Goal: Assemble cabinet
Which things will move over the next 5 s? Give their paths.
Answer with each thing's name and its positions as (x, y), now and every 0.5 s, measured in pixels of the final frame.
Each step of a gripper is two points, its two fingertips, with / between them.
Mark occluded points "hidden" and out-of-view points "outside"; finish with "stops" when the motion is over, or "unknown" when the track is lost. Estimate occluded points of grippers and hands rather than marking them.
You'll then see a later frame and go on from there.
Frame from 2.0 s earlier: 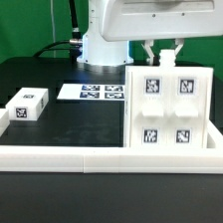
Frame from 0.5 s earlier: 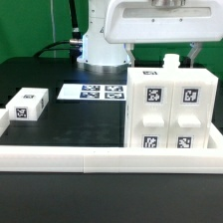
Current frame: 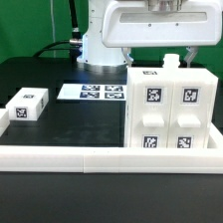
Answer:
white rectangular cabinet top: (28, 103) (28, 103) (28, 103) (28, 103) (28, 103) (28, 103) (28, 103) (28, 103) (28, 104) (28, 104) (42, 84)
gripper: (135, 72)/(179, 71) (109, 75)/(153, 75) (77, 78)/(120, 78) (44, 77)/(87, 78) (12, 79)/(55, 79) (6, 83)/(48, 83) (5, 92)/(46, 93) (6, 99)/(46, 99) (7, 101)/(46, 101) (12, 101)/(40, 101) (25, 80)/(54, 80)

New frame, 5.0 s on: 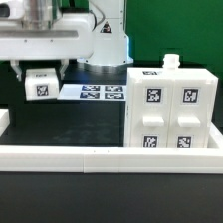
white rectangular cabinet top: (42, 84) (68, 68) (93, 51) (118, 38) (139, 37) (160, 35) (169, 38) (169, 44) (173, 45) (175, 47) (176, 51)
gripper: (25, 80)/(54, 80) (51, 44)/(82, 43) (91, 30)/(125, 32) (93, 33)/(127, 34) (115, 25)/(151, 27) (141, 24)/(179, 26) (145, 32)/(183, 35) (143, 37)/(181, 40) (149, 39)/(187, 41) (156, 39)/(194, 42) (151, 46)/(189, 48)

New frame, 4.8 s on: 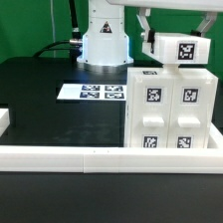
white rectangular cabinet top: (176, 48) (175, 54) (175, 54) (175, 54) (174, 54) (172, 54) (172, 53) (175, 54) (179, 55) stops
gripper: (152, 42)/(190, 44) (151, 48)/(189, 50) (151, 48)/(189, 50) (151, 48)/(189, 50) (152, 48)/(191, 51) (155, 47)/(193, 52) (159, 47)/(190, 53) (165, 47)/(187, 54) (175, 48)/(186, 54) (176, 42)/(195, 51) (178, 37)/(201, 42)

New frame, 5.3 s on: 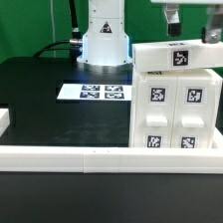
gripper: (175, 36)/(211, 41) (170, 36)/(221, 38) (165, 38)/outside (163, 41)/(219, 36) (170, 43)/(210, 36) (177, 44)/(196, 37) (176, 46)/(177, 38) (179, 55)/(178, 46) (177, 54)/(178, 48) (174, 54)/(179, 48) (167, 53)/(185, 49)

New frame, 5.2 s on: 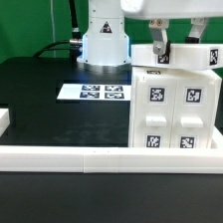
white cabinet body with doors: (174, 113) (174, 113) (175, 112) (177, 112) (180, 113) (182, 113) (183, 112) (180, 113) (177, 114) stops
white rectangular cabinet top: (179, 57) (181, 57) (182, 57) (181, 56) (182, 56) (187, 57) (191, 57) (184, 59) (179, 60) stops
gripper: (164, 53)/(189, 50) (160, 51)/(195, 52) (160, 51)/(200, 53) (162, 50)/(201, 54) (169, 51)/(202, 54) (175, 51)/(198, 54) (185, 51)/(193, 54) (188, 50)/(195, 55) (194, 43)/(202, 46) (191, 43)/(213, 47) (185, 42)/outside

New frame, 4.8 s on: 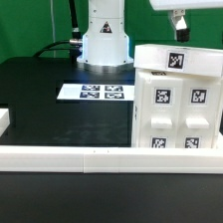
gripper: (185, 42)/outside (180, 44)/outside (177, 43)/outside (174, 45)/outside (177, 48)/(218, 43) (183, 52)/(210, 45) (181, 55)/(207, 47) (189, 50)/(197, 48) (191, 49)/(191, 49) (184, 43)/(193, 40) (173, 49)/(196, 40)

